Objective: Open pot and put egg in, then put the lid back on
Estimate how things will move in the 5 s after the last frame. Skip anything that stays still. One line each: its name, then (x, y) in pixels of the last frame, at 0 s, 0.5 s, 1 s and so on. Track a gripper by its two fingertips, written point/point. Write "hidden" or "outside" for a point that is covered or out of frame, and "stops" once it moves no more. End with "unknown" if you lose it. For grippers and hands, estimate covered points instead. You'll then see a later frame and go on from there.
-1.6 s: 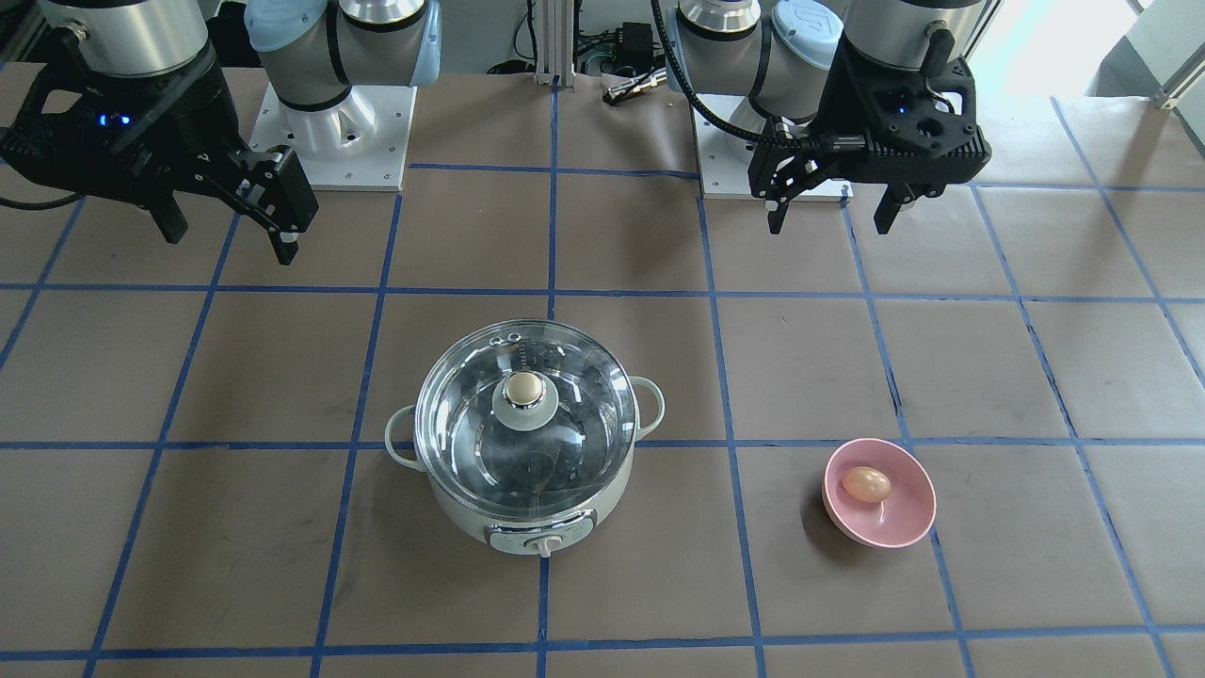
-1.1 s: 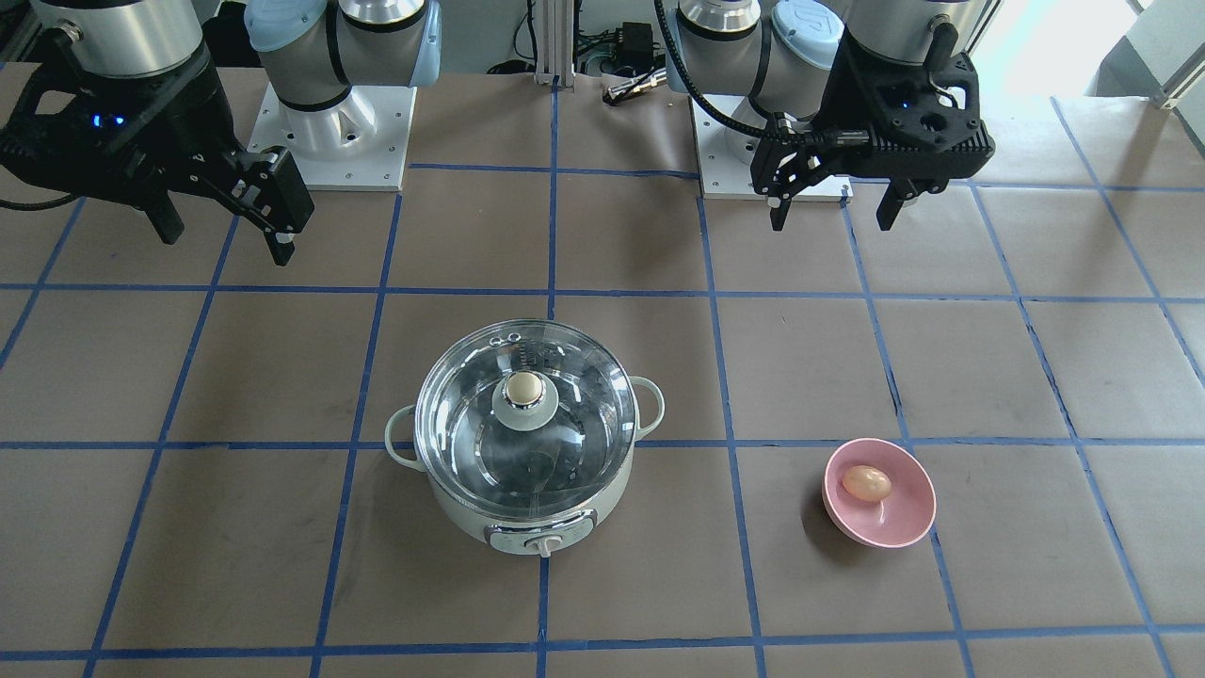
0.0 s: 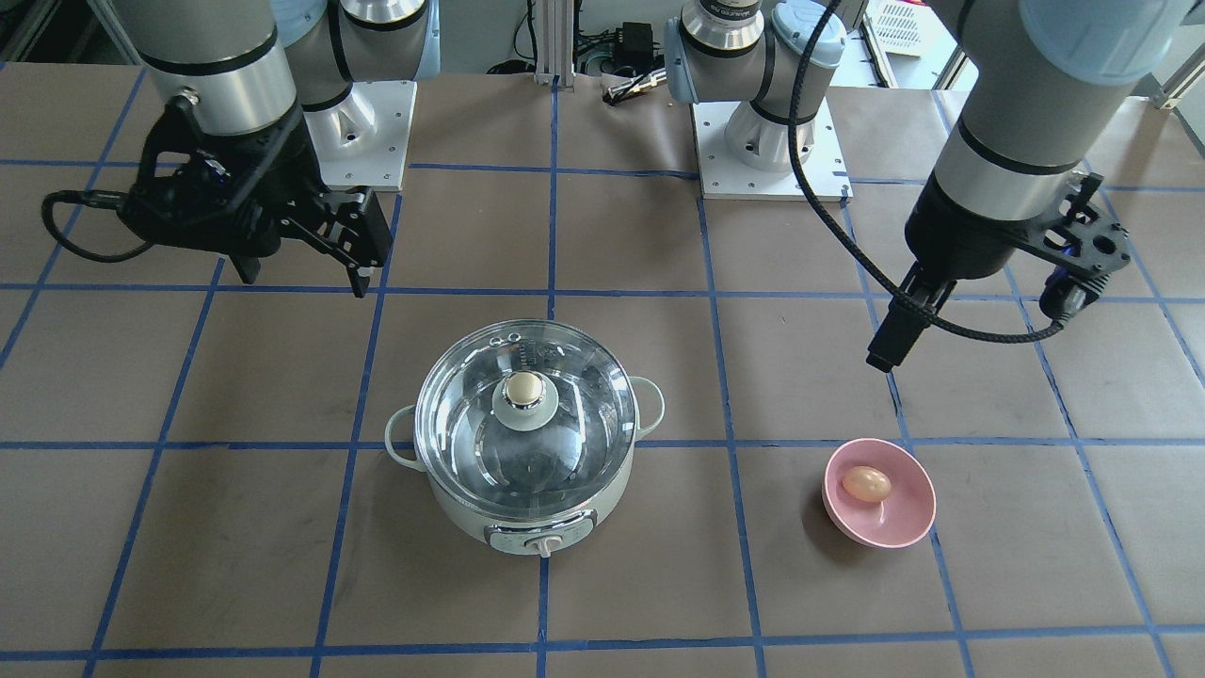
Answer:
glass pot lid: (525, 414) (525, 414) (525, 414) (525, 415) (523, 417) (461, 420) (343, 426) (296, 433) (249, 439) (227, 442) (216, 444)
robot's left gripper: (916, 303)/(876, 364) (949, 323)/(931, 394) (924, 384)/(912, 457) (907, 426)/(897, 485) (900, 435)/(890, 491) (903, 439)/(895, 495) (889, 448)/(881, 504) (883, 455)/(878, 501) (880, 453)/(874, 506) (877, 456)/(870, 507) (872, 468)/(867, 505)
robot's right gripper: (358, 290)/(257, 277) (485, 383)/(396, 369) (554, 401)/(472, 391) (560, 397)/(484, 389) (547, 397)/(504, 396) (506, 394)/(459, 394) (276, 393)/(223, 394) (210, 395)/(161, 395) (239, 419)/(195, 415) (262, 428)/(221, 424) (245, 440)/(202, 436)

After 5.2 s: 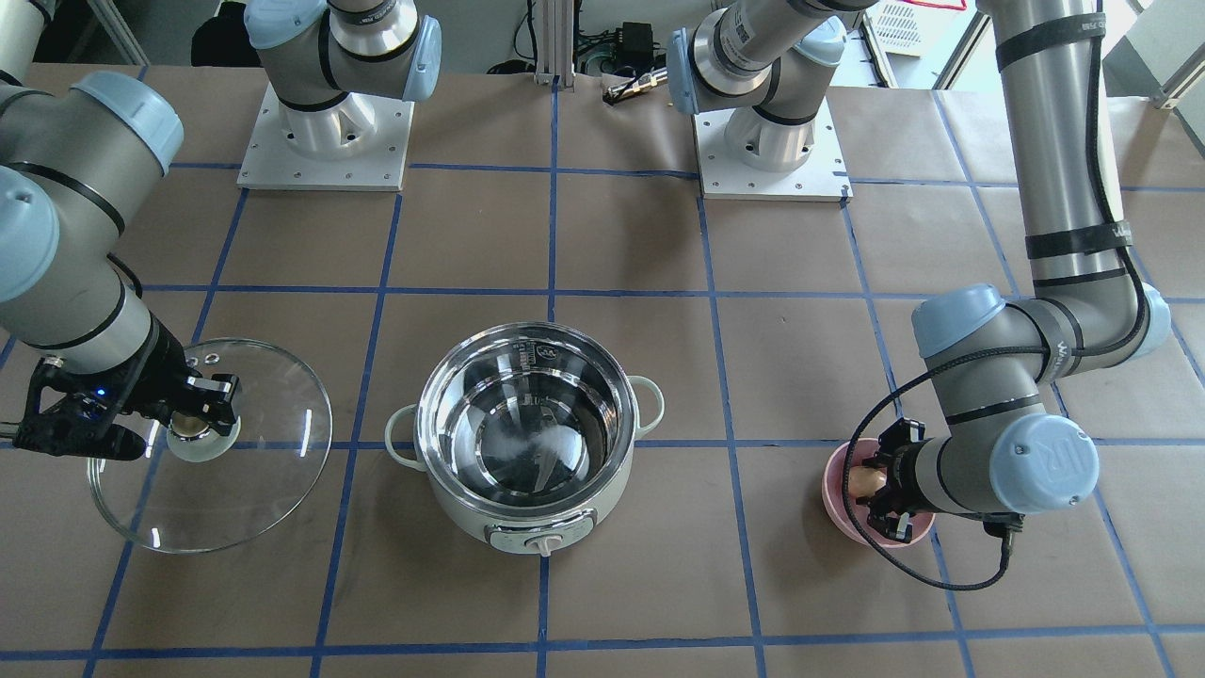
glass pot lid: (211, 444) (221, 428) (227, 421) (229, 422) (229, 423) (227, 424) (226, 426) (223, 426) (243, 412) (288, 381) (334, 350)
brown egg: (866, 484) (866, 484) (868, 473) (871, 452) (769, 444) (646, 438) (540, 433) (523, 434) (514, 435) stops
robot's left gripper: (868, 466)/(863, 503) (862, 471)/(858, 505) (857, 472)/(854, 506) (873, 429)/(869, 466) (833, 386)/(827, 425) (661, 378)/(646, 415) (531, 416)/(512, 449) (515, 405)/(496, 437) (526, 381)/(483, 430) (666, 395)/(586, 427) (868, 385)/(782, 414)
robot's right gripper: (226, 429)/(181, 424) (235, 402)/(190, 399) (240, 400)/(195, 399) (240, 400)/(195, 400) (239, 401)/(193, 401) (239, 402)/(193, 402) (237, 402)/(191, 403) (236, 401)/(190, 403) (233, 401)/(186, 403) (213, 384)/(164, 384) (282, 316)/(231, 312)

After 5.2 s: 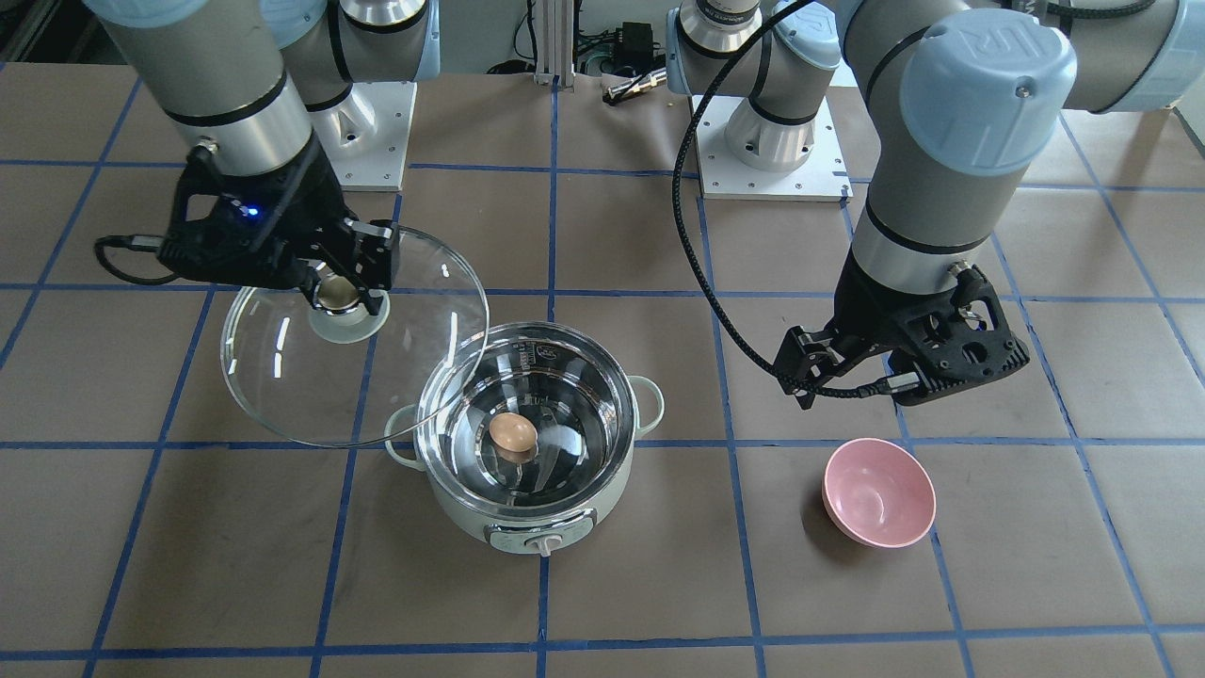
glass pot lid: (356, 335) (444, 366) (527, 396) (526, 401) (525, 406) stops
robot's left gripper: (890, 375)/(803, 402) (895, 321)/(800, 335) (895, 280)/(797, 284) (890, 298)/(792, 302) (856, 293)/(760, 289) (842, 295)/(751, 291) (843, 306)/(753, 303) stops
robot's right gripper: (369, 309)/(320, 304) (499, 340)/(453, 336) (549, 367)/(505, 365) (549, 373)/(507, 372) (550, 379)/(508, 378) (542, 385)/(500, 384) (539, 390)/(496, 389) (544, 394)/(502, 393) (548, 393)/(505, 392) (548, 393)/(505, 391) (538, 406)/(462, 401)

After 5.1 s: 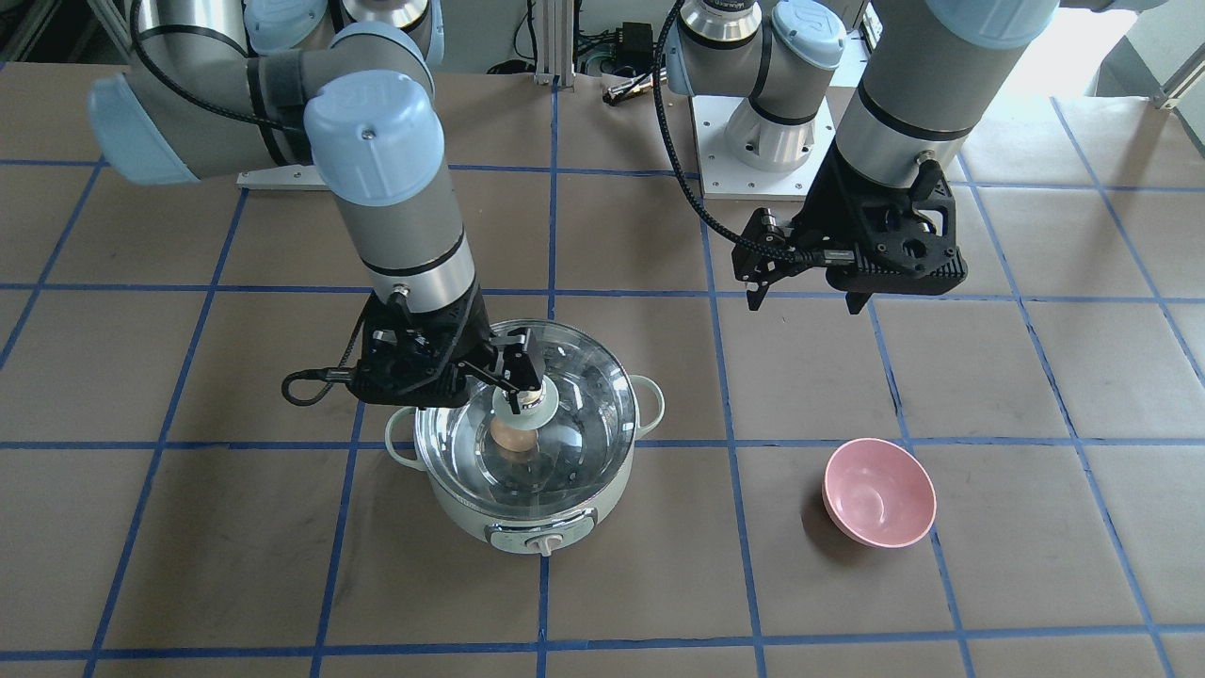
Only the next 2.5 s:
robot's right gripper: (516, 406)/(432, 402) (368, 352)/(273, 353) (323, 259)/(223, 260) (317, 249)/(215, 251) (307, 252)/(203, 257) (308, 256)/(203, 261)

